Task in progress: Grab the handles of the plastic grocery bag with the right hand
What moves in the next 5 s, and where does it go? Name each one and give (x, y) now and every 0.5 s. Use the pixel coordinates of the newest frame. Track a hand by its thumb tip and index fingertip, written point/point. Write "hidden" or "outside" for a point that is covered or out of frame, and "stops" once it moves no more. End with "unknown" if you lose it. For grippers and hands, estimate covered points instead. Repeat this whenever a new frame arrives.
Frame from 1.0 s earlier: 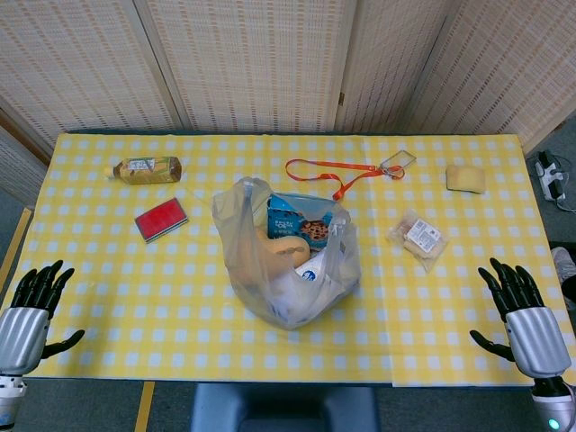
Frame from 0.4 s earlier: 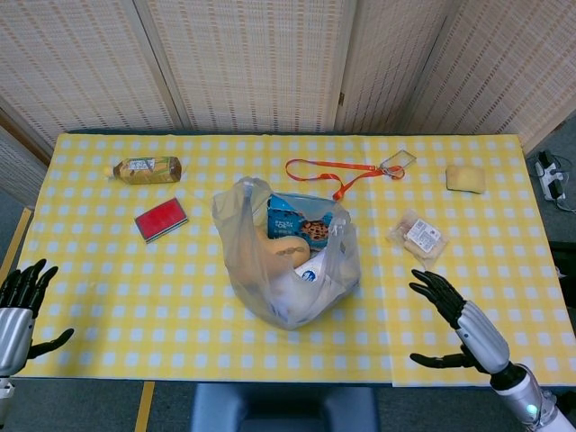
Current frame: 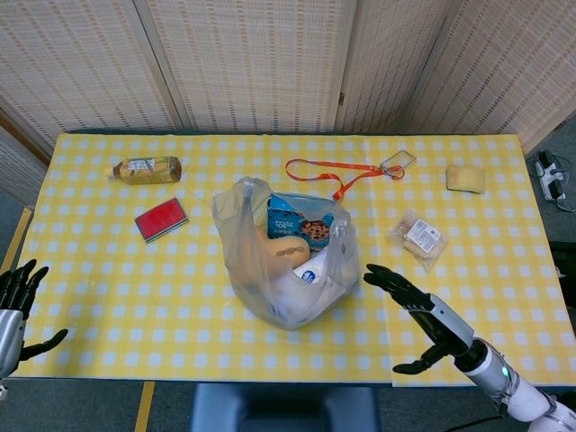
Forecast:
translucent plastic grocery bag with groceries: (286, 254) (286, 254) (286, 254) (286, 254) (286, 254) (286, 254) (286, 255) (286, 257) (282, 257) (278, 259) (276, 259)
left robot hand: (68, 330)/(48, 267) (62, 329)/(41, 266) (58, 328)/(35, 266) (56, 329)/(32, 266) (56, 329)/(31, 266) (52, 329)/(26, 266) (49, 329)/(21, 266) (46, 330)/(16, 266) (40, 331)/(8, 267) (37, 332)/(3, 269) (35, 334)/(0, 271)
right robot hand: (393, 369)/(364, 277) (381, 339)/(350, 257) (377, 327)/(348, 253) (366, 320)/(333, 246) (342, 302)/(314, 230) (311, 281)/(287, 212) (285, 276)/(264, 206) (268, 274)/(249, 205) (241, 271)/(225, 203) (212, 269)/(195, 203) (199, 251)/(189, 210)

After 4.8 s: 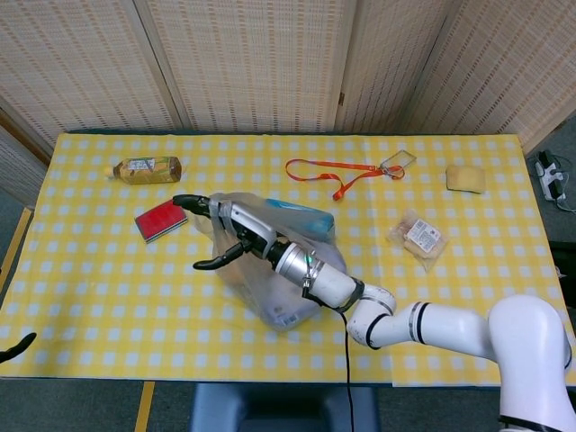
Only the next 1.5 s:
translucent plastic grocery bag with groceries: (276, 259) (275, 259) (266, 256) (238, 248)
right robot hand: (193, 266)/(174, 202) (205, 235)/(207, 219) (214, 206)/(234, 232) (213, 188)/(239, 226)

